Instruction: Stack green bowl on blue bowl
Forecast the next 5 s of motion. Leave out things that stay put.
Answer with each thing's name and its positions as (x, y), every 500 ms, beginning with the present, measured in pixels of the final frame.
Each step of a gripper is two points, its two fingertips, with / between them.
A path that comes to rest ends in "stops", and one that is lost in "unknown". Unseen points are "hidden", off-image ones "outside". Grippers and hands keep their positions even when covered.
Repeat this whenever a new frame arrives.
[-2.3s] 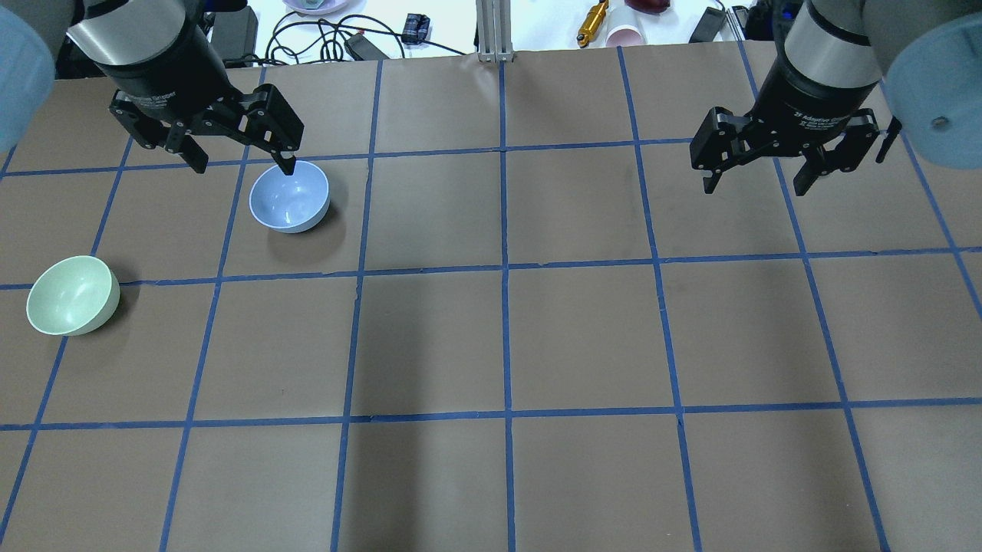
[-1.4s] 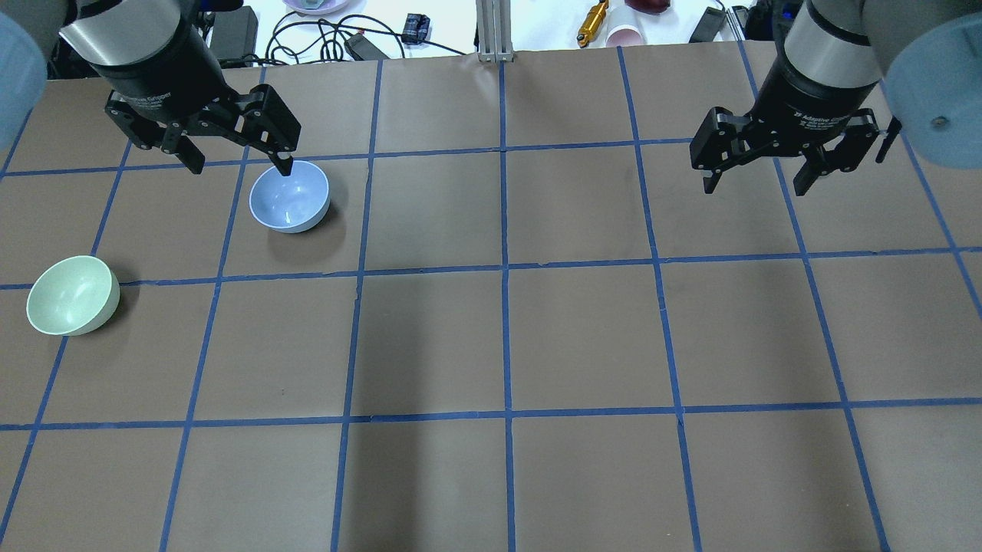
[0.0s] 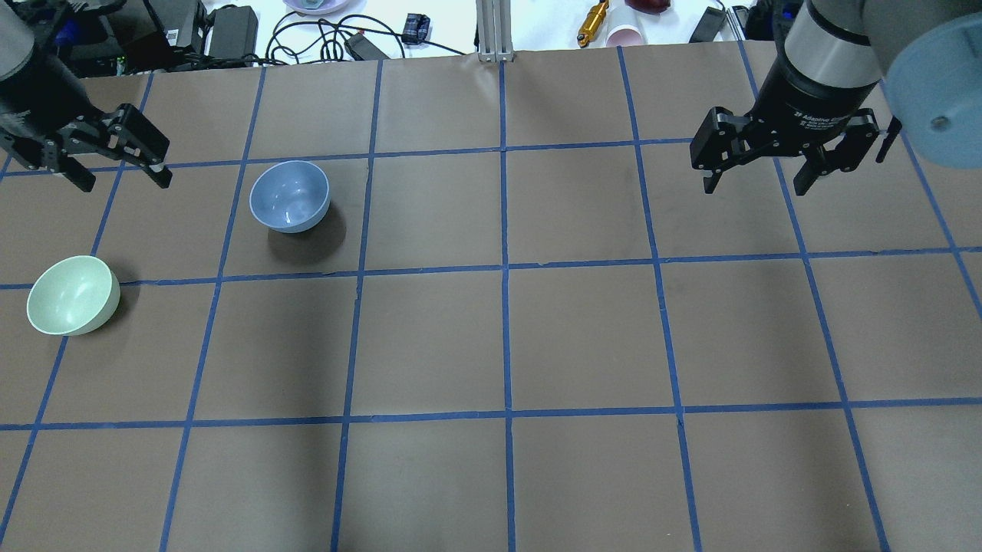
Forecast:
green bowl: (74, 296) (74, 296) (74, 296) (74, 296) (74, 296) (74, 296) (74, 296) (74, 297) (73, 297) (68, 295) (52, 275)
robot's left gripper: (96, 185)/(167, 182) (37, 218)/(99, 212) (9, 246)/(60, 243) (11, 272)/(53, 271) (23, 286)/(61, 286) (34, 296)/(69, 298) (41, 304)/(75, 305) (59, 310)/(80, 310) (66, 310)/(73, 310) (55, 304)/(60, 304) (40, 289)/(45, 288)

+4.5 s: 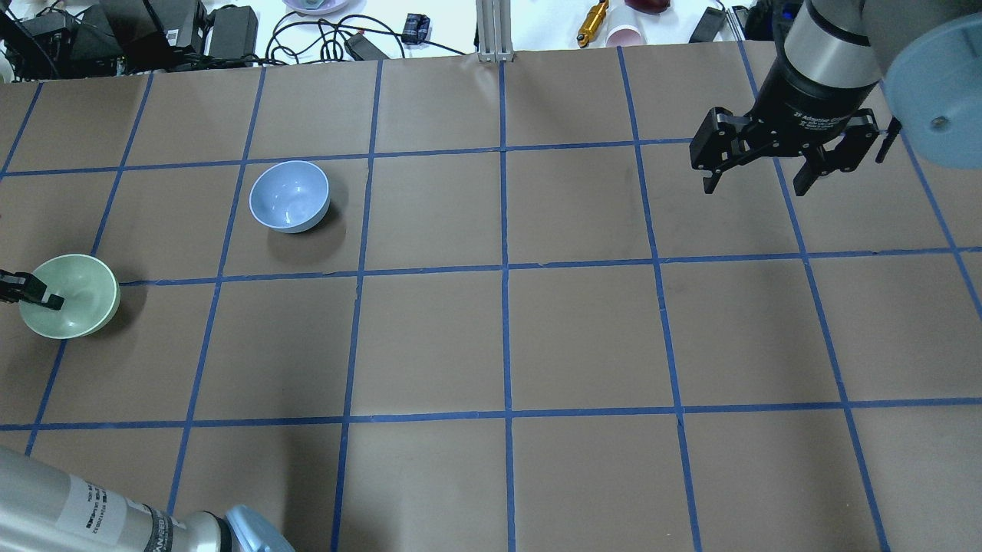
green bowl: (69, 296) (53, 276) (101, 227) (173, 175) (212, 159) (243, 150) (262, 154) (276, 166) (282, 180) (284, 190) (284, 190)
robot's left gripper: (56, 304)/(60, 304) (41, 290)/(46, 289) (81, 243)/(86, 241) (154, 199)/(159, 197) (208, 166)/(213, 163) (234, 164)/(239, 161) (246, 177)/(250, 175) (248, 180)/(254, 177) (245, 184)/(259, 176) (226, 171)/(264, 152) (229, 150)/(282, 135)

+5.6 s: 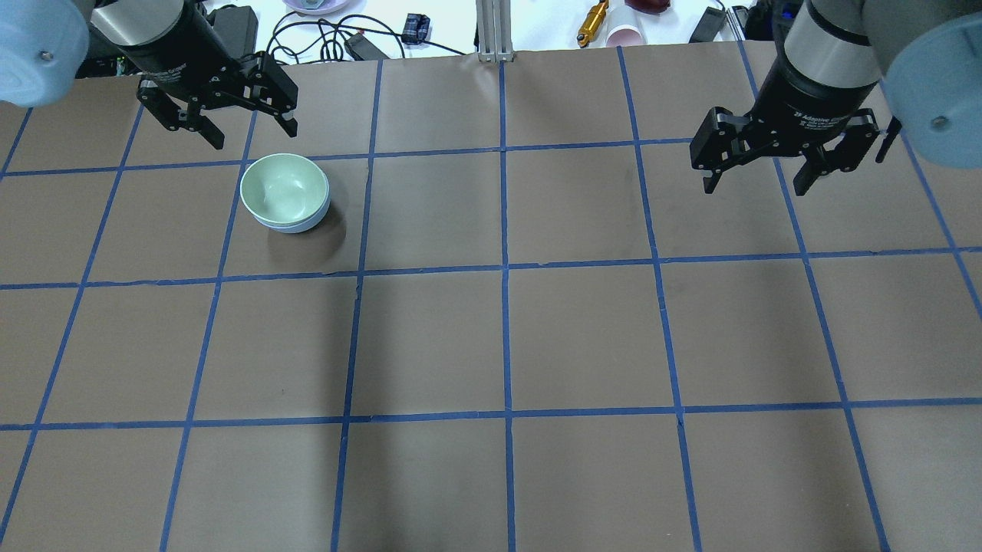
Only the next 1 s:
robot's left gripper: (222, 144)/(291, 134) (202, 154)/(282, 151) (202, 170)/(284, 170)

